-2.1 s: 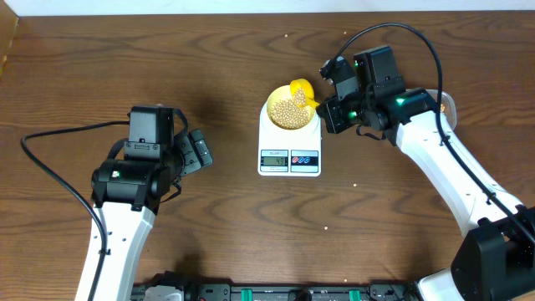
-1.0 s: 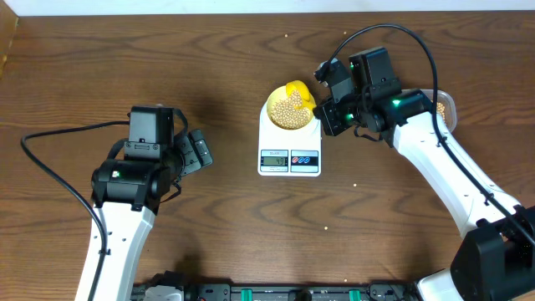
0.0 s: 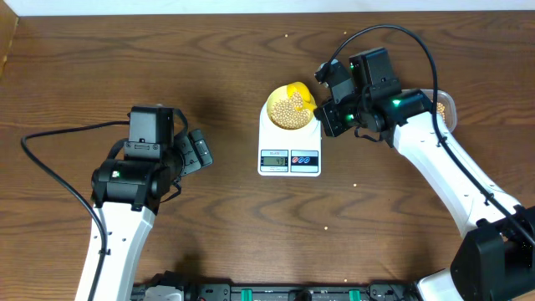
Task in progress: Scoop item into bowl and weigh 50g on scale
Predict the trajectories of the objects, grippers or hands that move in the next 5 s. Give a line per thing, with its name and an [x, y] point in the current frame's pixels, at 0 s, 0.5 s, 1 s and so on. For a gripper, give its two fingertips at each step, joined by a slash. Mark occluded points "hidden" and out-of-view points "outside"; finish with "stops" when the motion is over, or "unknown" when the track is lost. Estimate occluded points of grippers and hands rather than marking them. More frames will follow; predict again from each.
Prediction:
yellow plastic scoop: [304, 100] [304, 100] [304, 100] [304, 100] [305, 100] [305, 100] [305, 100] [304, 100] [308, 96] [313, 90] [318, 84]
robot's right gripper: [317, 113]/[317, 113] [317, 113]/[317, 113] [318, 113]/[318, 113] [318, 113]/[318, 113] [318, 113]/[318, 113] [318, 113]/[318, 113] [318, 116]/[318, 116] [317, 113]/[317, 113] [314, 110]/[314, 110] [315, 109]/[315, 109] [323, 97]/[323, 97]

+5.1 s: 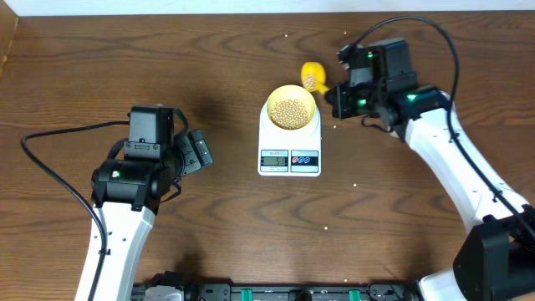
yellow plastic scoop: [319, 83] [364, 90] [402, 99] [429, 109] [439, 109] [431, 99] [417, 85] [392, 63] [349, 51] [317, 67] [302, 91]
robot's right gripper: [330, 94]/[330, 94] [380, 97]/[380, 97] [400, 117]/[400, 117] [433, 122]/[433, 122] [438, 125]/[438, 125] [434, 120]/[434, 120] [428, 116]/[428, 116] [389, 71]/[389, 71] [357, 44]/[357, 44] [321, 87]/[321, 87] [319, 104]/[319, 104]

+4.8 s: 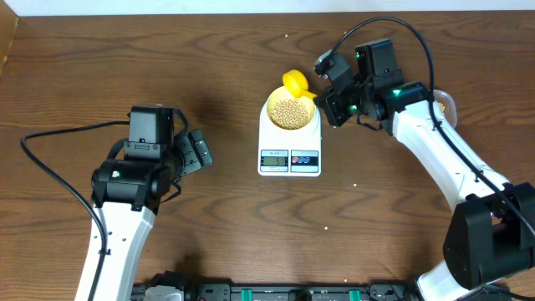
yellow plastic scoop: [303, 89] [301, 95] [300, 102] [301, 103] [302, 104] [303, 105] [298, 108] [295, 111] [294, 109] [301, 104] [303, 96]
robot's right gripper: [317, 100]/[317, 100] [318, 109]/[318, 109] [314, 112]/[314, 112] [314, 114]/[314, 114] [315, 114]/[315, 114] [316, 114]/[316, 114] [312, 118]/[312, 118] [309, 121]/[309, 121] [307, 120]/[307, 120] [314, 114]/[314, 114] [312, 112]/[312, 112]

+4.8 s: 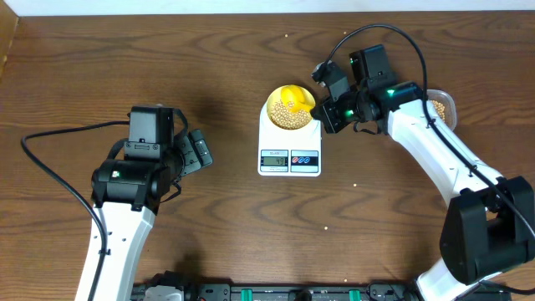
yellow plastic scoop: [300, 101] [307, 89] [310, 82] [309, 81] [335, 81] [392, 88] [434, 100] [438, 100] [439, 101] [431, 107] [424, 112]
robot's right gripper: [314, 112]/[314, 112] [320, 103]/[320, 103] [325, 96]/[325, 96] [324, 97]/[324, 97] [346, 85]/[346, 85] [406, 100]/[406, 100] [445, 116]/[445, 116] [451, 122]/[451, 122] [439, 125]/[439, 125] [431, 118]/[431, 118] [422, 115]/[422, 115]

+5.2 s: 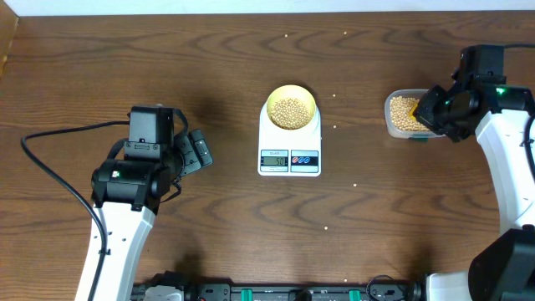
robot's right gripper: [420, 117]/[421, 117] [409, 121]/[431, 140] [410, 122]/[443, 151] [399, 132]/[442, 152] [398, 143]/[442, 161] [402, 146]/[438, 162] [398, 156]/[443, 175] [442, 148]/[494, 167] [422, 157]/[475, 162] [427, 166]/[479, 174] [424, 160]/[477, 167]

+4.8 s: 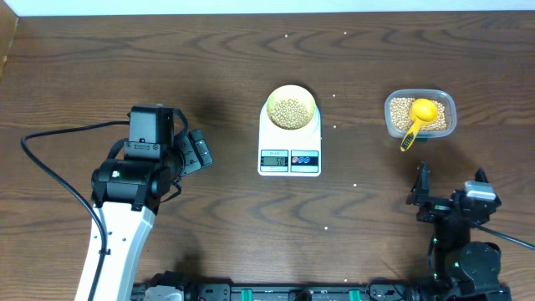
robot's right gripper: [423, 163]/[475, 170] [425, 157]/[477, 166] [409, 165]/[458, 169] [411, 165]/[460, 168] [405, 167]/[454, 166] [401, 168]/[450, 165] stops

